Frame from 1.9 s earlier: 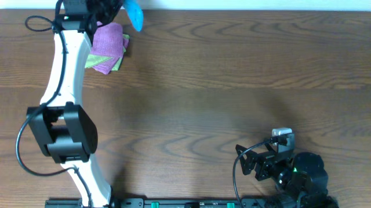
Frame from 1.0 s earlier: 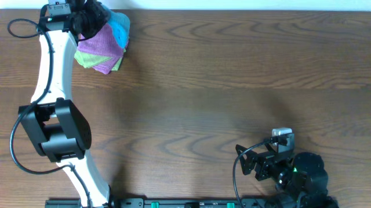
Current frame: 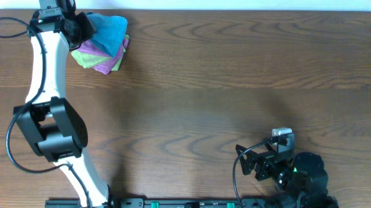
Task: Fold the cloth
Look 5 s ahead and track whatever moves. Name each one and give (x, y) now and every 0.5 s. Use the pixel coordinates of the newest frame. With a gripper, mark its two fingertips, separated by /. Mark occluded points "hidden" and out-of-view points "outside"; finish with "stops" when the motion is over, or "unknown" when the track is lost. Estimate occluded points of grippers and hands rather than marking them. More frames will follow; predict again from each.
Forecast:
blue cloth: (107, 33) (106, 35) (105, 36) (104, 36) (102, 36) stops
robot's left gripper: (90, 32)/(90, 31) (86, 40)/(90, 39) (75, 43)/(90, 38) (68, 45)/(88, 38) (57, 47)/(79, 39) (53, 43)/(77, 34) (48, 36)/(73, 26) (55, 34)/(81, 23) (64, 35)/(85, 18) (68, 42)/(90, 26) (79, 25)/(107, 14)

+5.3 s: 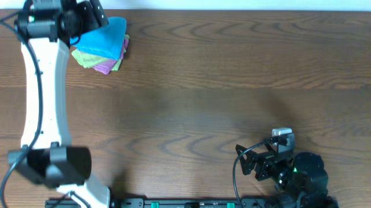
robot's left gripper: (73, 26)/(102, 15) (74, 74)/(105, 66) (80, 119)/(111, 114) (85, 137)/(114, 132) (84, 144)/(112, 138) stops
robot's right gripper: (237, 146)/(262, 141) (237, 146)/(262, 141) (237, 146)/(262, 141) (237, 146)/(262, 141) (237, 146)/(262, 141) (237, 146)/(262, 141) (237, 146)/(262, 141) (246, 140)/(274, 138) (256, 141)/(285, 142) stops

